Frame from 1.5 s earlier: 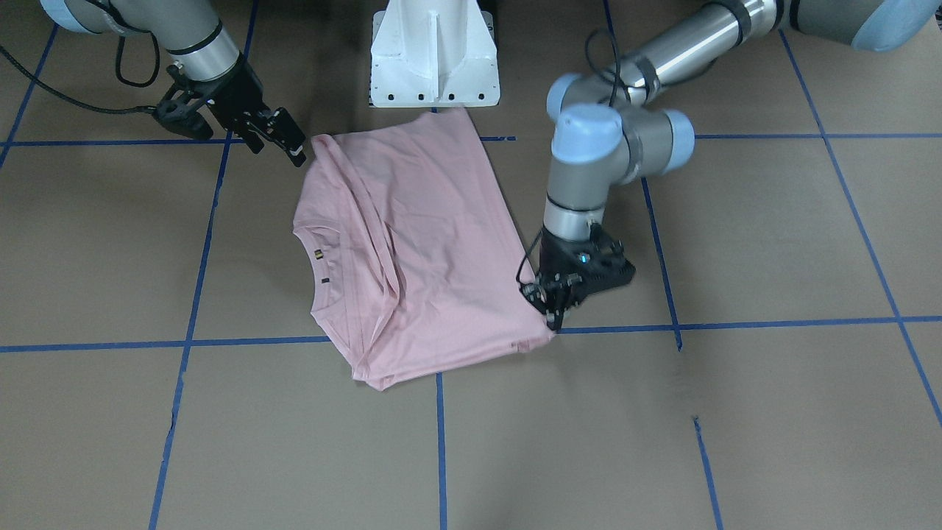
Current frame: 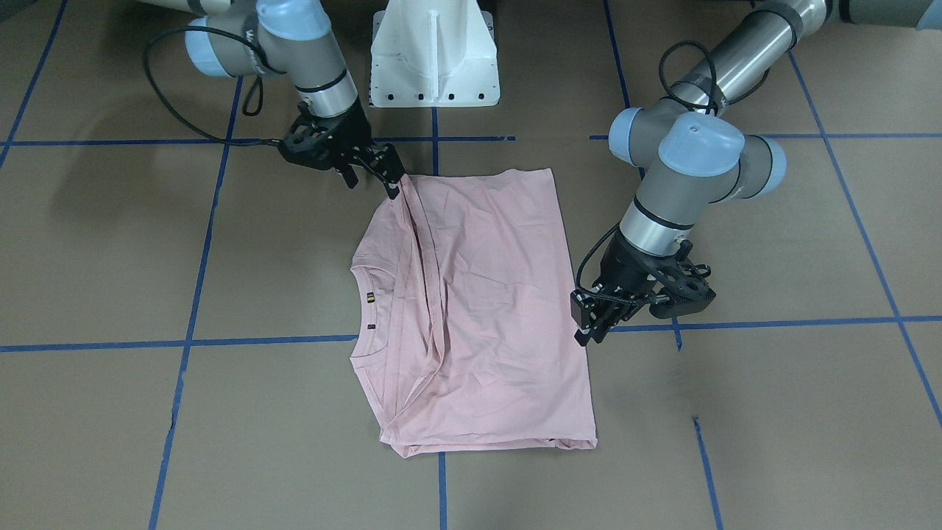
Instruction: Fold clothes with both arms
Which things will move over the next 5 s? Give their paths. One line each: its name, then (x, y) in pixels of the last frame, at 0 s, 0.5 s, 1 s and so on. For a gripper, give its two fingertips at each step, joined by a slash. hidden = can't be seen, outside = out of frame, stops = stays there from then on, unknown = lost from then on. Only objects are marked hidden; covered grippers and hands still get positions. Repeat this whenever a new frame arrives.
pink T-shirt: (474, 312) (474, 312) (474, 312) (473, 312) (473, 311) (464, 299) (456, 286) (449, 277) (449, 277) (448, 276) (444, 269)
robot's left gripper: (591, 337)/(577, 340) (590, 336)/(575, 339) (590, 335)/(574, 338) (594, 334)/(578, 337) (591, 330)/(575, 333) (563, 269)/(547, 272) (538, 180)/(521, 185) (532, 156)/(514, 163) (526, 151)/(513, 156) (525, 147)/(514, 152) (515, 145)/(515, 145)
robot's right gripper: (405, 203)/(369, 192) (415, 203)/(384, 192) (414, 204)/(388, 194) (405, 203)/(398, 200) (399, 197)/(398, 197) (384, 172)/(383, 171) (376, 159)/(376, 159) stops

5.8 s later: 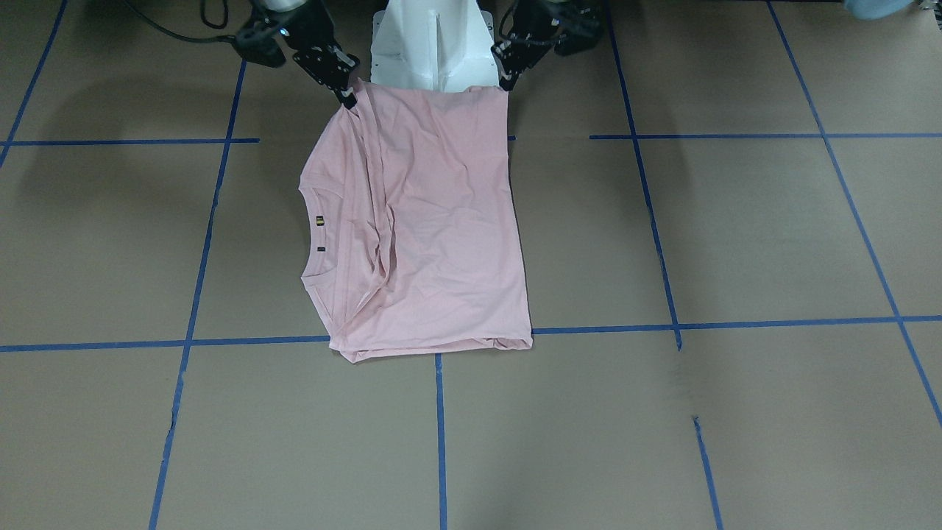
pink T-shirt: (421, 225) (420, 245) (420, 264) (419, 280) (419, 284) stops
robot's left gripper: (505, 96)/(505, 96) (510, 146)/(510, 146) (532, 226)/(532, 226) (537, 253)/(536, 253) (566, 357)/(559, 359) (625, 354)/(601, 357) (813, 311)/(780, 305) outside outside outside outside
robot's right gripper: (354, 110)/(353, 110) (341, 161)/(340, 161) (339, 230)/(338, 230) (344, 269)/(343, 268) (332, 388)/(310, 375) (224, 427)/(171, 408) outside outside outside outside outside

